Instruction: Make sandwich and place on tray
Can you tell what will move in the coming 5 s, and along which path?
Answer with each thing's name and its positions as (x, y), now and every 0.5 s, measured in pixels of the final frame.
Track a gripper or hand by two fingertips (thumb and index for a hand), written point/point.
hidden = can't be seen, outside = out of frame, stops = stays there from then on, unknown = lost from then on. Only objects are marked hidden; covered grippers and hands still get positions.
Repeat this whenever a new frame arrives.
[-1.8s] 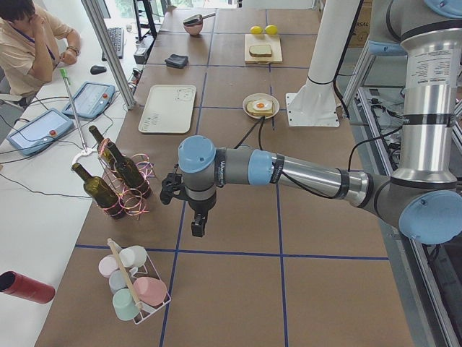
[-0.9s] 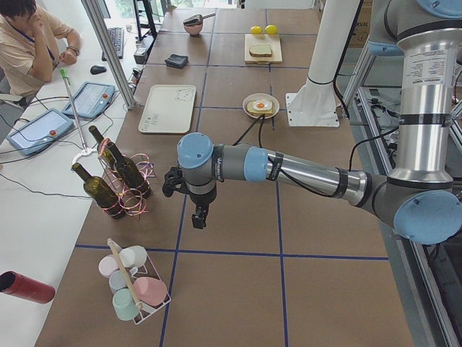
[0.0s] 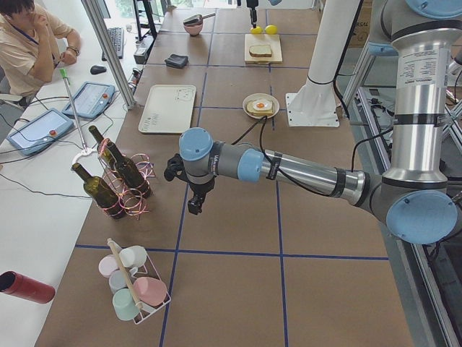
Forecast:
bread slice: (261, 51) (261, 51) (261, 51) (261, 51) (261, 51) (260, 51) (260, 51) (260, 53) (260, 66) (260, 78) (260, 89)
robot's right gripper: (255, 29)/(253, 25) (258, 40)/(257, 36) (261, 45)/(260, 42) (261, 47)/(260, 43) (260, 47)/(260, 45) (261, 48)/(261, 46) (261, 47)/(261, 47) (261, 46)/(261, 46) (258, 47)/(258, 47) (255, 62)/(255, 62) (265, 87)/(265, 87)

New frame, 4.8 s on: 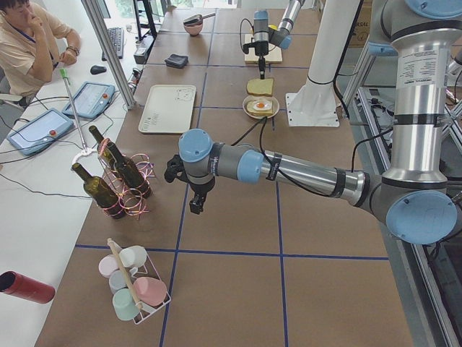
bread slice: (260, 87) (261, 93) (262, 100) (262, 102) (261, 102) (261, 102) hidden hidden hidden hidden (261, 102)
hand on the left: (27, 22)/(30, 15) (27, 20)/(28, 14) (26, 19)/(26, 13) (25, 20)/(24, 15) (24, 23)/(23, 17) (22, 24)/(19, 19) (19, 24)/(13, 20) (17, 24)/(9, 22) (18, 23)/(10, 21) (18, 24)/(13, 20) (17, 24)/(17, 18)
robot's left gripper: (201, 210)/(211, 187) (201, 210)/(211, 187) (201, 210)/(211, 188) (201, 210)/(211, 188) (202, 205)/(213, 183) (218, 174)/(224, 154) (248, 140)/(248, 124) (260, 125)/(258, 116) (263, 122)/(261, 115) (267, 122)/(265, 116) (267, 121)/(266, 116)
robot's right gripper: (262, 80)/(262, 80) (266, 93)/(266, 93) (265, 95)/(265, 95) (264, 95)/(264, 95) (261, 92)/(262, 93) (248, 76)/(252, 75) (243, 64)/(246, 63) (242, 58)/(245, 57) stops

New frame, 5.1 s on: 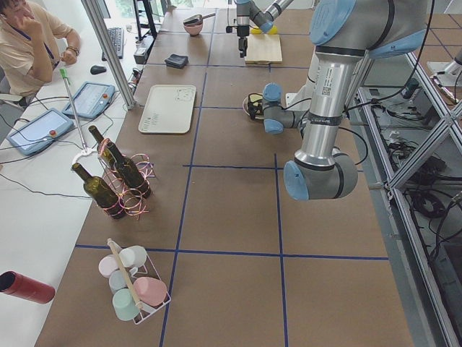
bread slice: (261, 102) (261, 102) (261, 102) (261, 102) (260, 99) (243, 94) (219, 89) (196, 86) (176, 95) (175, 96) (173, 98)
round white plate: (261, 106) (261, 106) (261, 106) (261, 106) (259, 103) (242, 98) (220, 94) (197, 91) (177, 100) (175, 102) (174, 104)
bread with fried egg: (261, 107) (261, 107) (261, 107) (261, 107) (259, 104) (242, 99) (219, 94) (197, 92) (177, 101) (175, 102) (174, 104)
hand on the left: (17, 25)/(18, 18) (19, 25)/(20, 18) (19, 25)/(20, 18) (19, 25)/(20, 18) (18, 27)/(19, 19) (14, 27)/(13, 21) (8, 27)/(6, 23) (4, 27)/(0, 24) (5, 27)/(1, 22) (15, 26)/(12, 20) (24, 24)/(23, 17)
hand on the right: (61, 56)/(58, 60) (61, 56)/(58, 60) (61, 56)/(59, 60) (61, 56)/(59, 60) (60, 56)/(56, 60) (52, 55)/(47, 59) (42, 54)/(36, 57) (35, 52)/(28, 56) (39, 50)/(33, 54) (40, 40)/(35, 42) (42, 30)/(37, 30)
robot's left gripper: (267, 121)/(266, 117) (266, 121)/(265, 117) (266, 121)/(266, 118) (266, 120)/(265, 118) (265, 117)/(265, 116) (261, 101)/(261, 100) (241, 94)/(240, 93) (211, 97)/(210, 96) (193, 104)/(192, 104) (188, 109)/(187, 108) (189, 110)/(185, 106)

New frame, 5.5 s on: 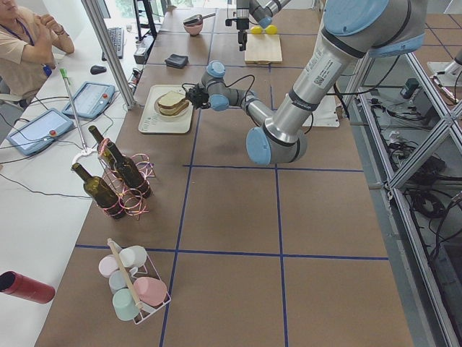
hand on the left: (35, 22)/(35, 14) (33, 20)/(37, 13) (31, 19)/(39, 12) (31, 23)/(40, 17) (30, 30)/(42, 24) (35, 24)/(48, 21) (37, 19)/(52, 18) (35, 18)/(48, 17) (33, 23)/(44, 19) (31, 28)/(40, 21) (31, 29)/(43, 25)
hand on the right: (43, 20)/(39, 17) (40, 16)/(35, 14) (38, 13)/(32, 10) (38, 17)/(32, 14) (39, 22)/(34, 21) (43, 22)/(37, 18) (45, 21)/(39, 16) (45, 21)/(37, 15) (43, 24)/(36, 19) stops
robot's left gripper: (198, 109)/(194, 105) (217, 118)/(216, 113) (219, 153)/(222, 145) (210, 194)/(216, 185) (206, 222)/(213, 209) (217, 232)/(227, 209) (215, 237)/(225, 212) (219, 240)/(228, 214) (231, 250)/(239, 223) (226, 256)/(233, 229) (216, 263)/(224, 236)
robot's right gripper: (241, 52)/(244, 51) (237, 45)/(239, 43) (233, 31)/(233, 27) (231, 15)/(231, 11) (231, 10)/(230, 5) (234, 10)/(233, 4) (235, 10)/(234, 4) stops

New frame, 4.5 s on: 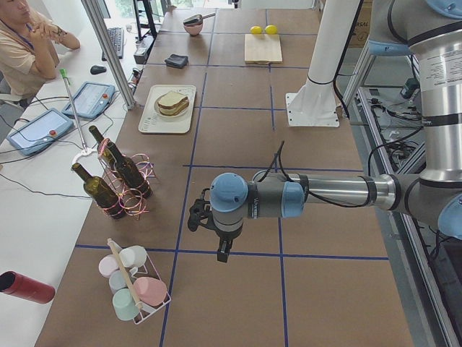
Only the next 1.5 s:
hand on the left: (30, 29)/(40, 22) (31, 29)/(44, 26) (32, 30)/(48, 29) (32, 30)/(48, 31)
robot's left gripper: (225, 256)/(232, 229) (216, 263)/(224, 237) (217, 261)/(224, 234) (214, 254)/(221, 227)

